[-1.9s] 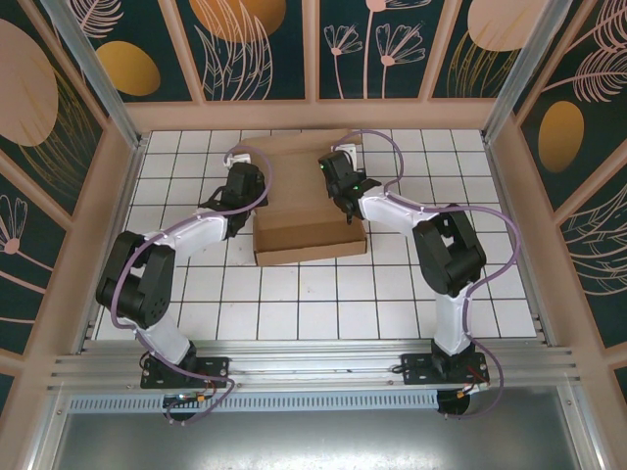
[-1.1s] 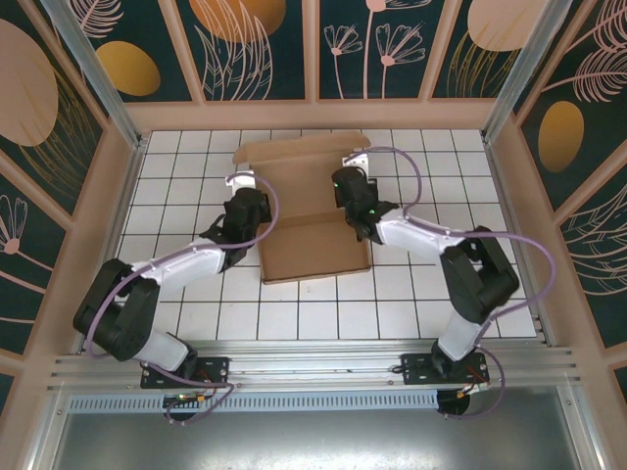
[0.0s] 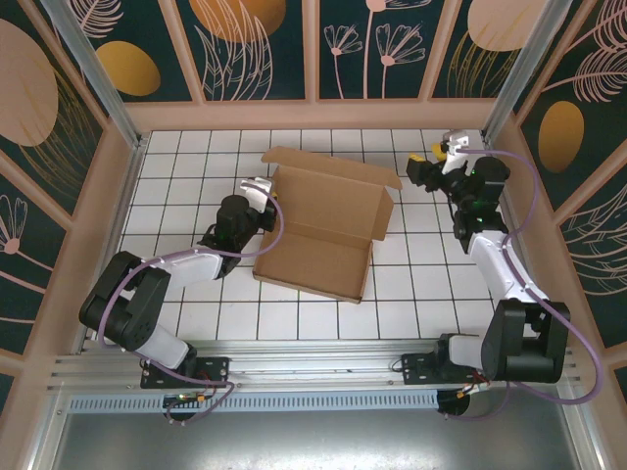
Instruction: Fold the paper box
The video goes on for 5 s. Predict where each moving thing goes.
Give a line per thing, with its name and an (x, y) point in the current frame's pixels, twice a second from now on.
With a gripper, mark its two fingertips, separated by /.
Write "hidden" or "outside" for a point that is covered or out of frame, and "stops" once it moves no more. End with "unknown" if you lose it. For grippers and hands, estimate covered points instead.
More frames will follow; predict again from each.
brown cardboard box: (323, 224) (322, 226) (322, 226) (318, 220) (313, 216) (314, 216) (319, 215) (317, 216) (316, 216) (316, 216) (318, 222)
robot's left gripper: (272, 193)/(272, 193) (273, 195)/(273, 195) (273, 194)/(273, 195) (267, 194)/(267, 194) (261, 193)/(261, 193) (247, 183)/(268, 188) (227, 169)/(251, 177) (250, 162)/(262, 172) (251, 165)/(257, 172) (252, 180)/(253, 180) (256, 184)/(257, 184)
robot's right gripper: (409, 155)/(430, 147) (394, 180)/(409, 166) (391, 186)/(396, 182) (380, 173)/(380, 173) (364, 157)/(364, 157) (379, 161)/(379, 161) (373, 161)/(373, 161) (372, 163)/(373, 163) stops

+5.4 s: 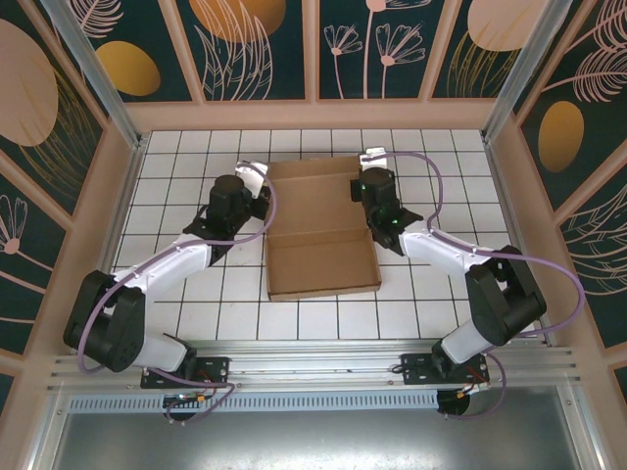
brown cardboard box: (318, 226) (294, 227) (301, 226) (302, 217) (302, 215) (302, 215) (302, 214) (318, 210) (317, 211) (315, 211) (310, 207)
robot's left gripper: (260, 180)/(267, 183) (269, 184)/(282, 191) (257, 169)/(269, 170) (226, 178)/(249, 176) (201, 173)/(226, 171) (208, 163)/(230, 162) (208, 163)/(229, 163) (227, 166)/(246, 173) (245, 182)/(257, 189) (256, 181)/(256, 181) (250, 177)/(250, 177)
robot's right gripper: (367, 168)/(367, 168) (352, 174)/(352, 174) (361, 179)/(361, 178) (366, 177)/(382, 172) (370, 159)/(391, 152) (359, 182)/(368, 179) (362, 184)/(362, 184) (375, 176)/(375, 176) (374, 177)/(374, 177) (370, 178)/(370, 178) (368, 173)/(368, 173)

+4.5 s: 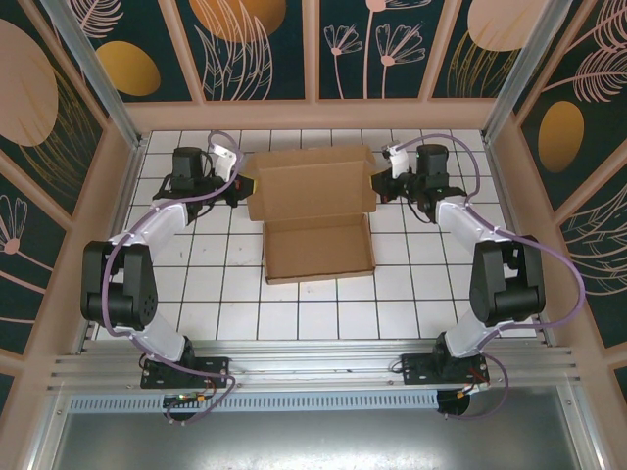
brown cardboard box: (315, 211) (310, 207) (311, 197) (313, 202) (314, 212) (313, 218) (311, 228) stops
robot's left gripper: (256, 181)/(256, 181) (250, 177)/(250, 177) (248, 167)/(249, 167) (258, 167)/(258, 167) (261, 178)/(265, 178) (260, 188)/(266, 188) (258, 203)/(264, 202) (256, 215)/(263, 213) stops
robot's right gripper: (370, 178)/(370, 178) (368, 173)/(368, 173) (364, 161)/(365, 161) (366, 169)/(367, 169) (370, 187)/(370, 188) (365, 196)/(369, 196) (361, 212)/(366, 212) (357, 224)/(365, 224) (351, 238)/(366, 234) (366, 237)/(376, 229) (340, 208)/(344, 207)

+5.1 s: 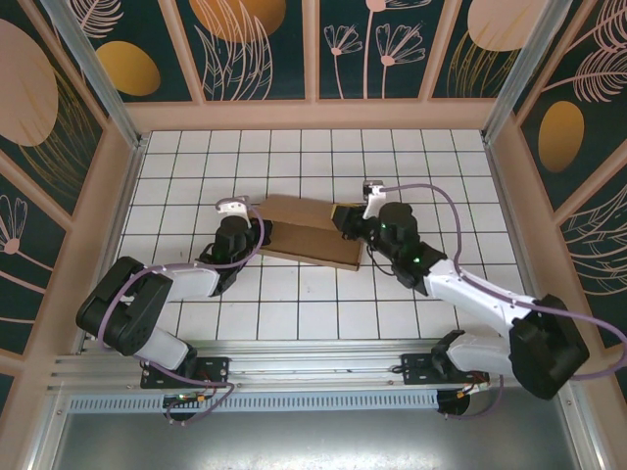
brown cardboard box: (311, 232) (316, 225) (320, 224) (323, 225) (323, 224) (323, 223) (322, 221) (325, 225) (326, 228) (323, 235) (321, 239)
robot's left gripper: (259, 216)/(266, 215) (256, 224)/(270, 222) (236, 223)/(248, 219) (261, 174)/(282, 175) (271, 195)/(289, 199) (273, 201)/(286, 204) (276, 208)/(282, 208) (278, 216)/(281, 216) stops
robot's right gripper: (334, 207)/(339, 207) (334, 220)/(339, 221) (336, 232)/(344, 233) (353, 222)/(369, 226) (366, 228)/(384, 236) (363, 228)/(373, 232) (363, 223)/(373, 226) (375, 225)/(389, 232) (373, 229)/(384, 238) (372, 224)/(381, 235) (363, 234)/(371, 246)

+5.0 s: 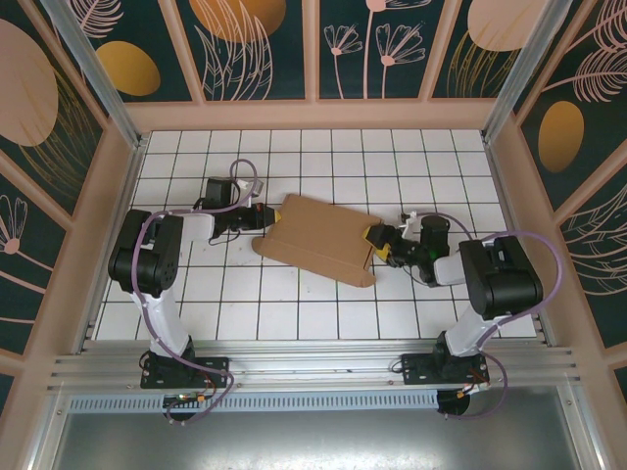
brown cardboard box: (321, 239) (318, 236) (315, 233) (312, 232) (311, 231) (311, 231) (311, 230) (311, 226) (313, 221) (313, 221) (312, 234)
robot's left gripper: (277, 218)/(277, 218) (273, 219)/(276, 218) (255, 228)/(265, 220) (270, 254)/(278, 235) (275, 255)/(283, 237) (273, 245)/(281, 226) (277, 251)/(286, 234) (284, 241)/(290, 230) (287, 232)/(291, 223) (287, 232)/(290, 222) (268, 221)/(278, 213)
robot's right gripper: (363, 234)/(371, 246) (358, 235)/(361, 245) (355, 232)/(360, 240) (344, 234)/(349, 243) (343, 235)/(349, 243) (342, 234)/(348, 243) (341, 234)/(347, 243) (339, 234)/(344, 243) (338, 233)/(341, 243) (338, 234)/(340, 244) (342, 241)/(344, 251)

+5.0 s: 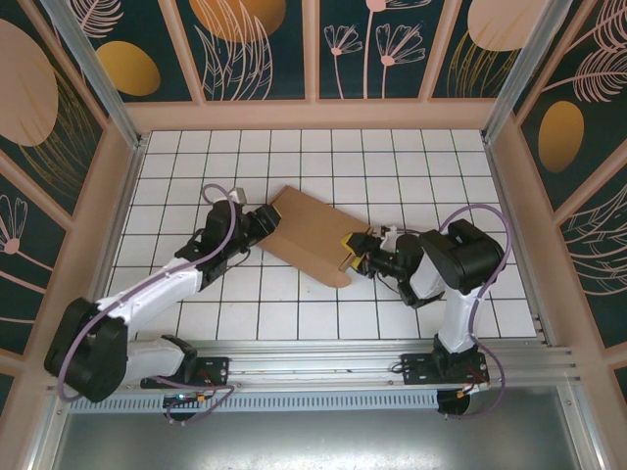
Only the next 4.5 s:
brown cardboard box: (312, 235) (317, 238) (317, 233) (317, 228) (316, 223) (314, 216) (312, 210) (310, 203) stops
robot's left gripper: (266, 219)/(277, 212) (276, 208)/(293, 220) (293, 225)/(300, 247) (289, 215)/(294, 236) (294, 216)/(297, 237) (295, 227)/(295, 251) (293, 212)/(293, 233) (293, 202)/(293, 212) (288, 203)/(288, 215) (292, 210)/(295, 227)
robot's right gripper: (343, 241)/(344, 251) (348, 242)/(348, 254) (351, 230)/(351, 241) (350, 227)/(350, 239) (352, 227)/(351, 240) (352, 224)/(352, 236) (351, 218)/(350, 231) (351, 212)/(349, 224) (360, 208)/(360, 227) (388, 199)/(403, 218)

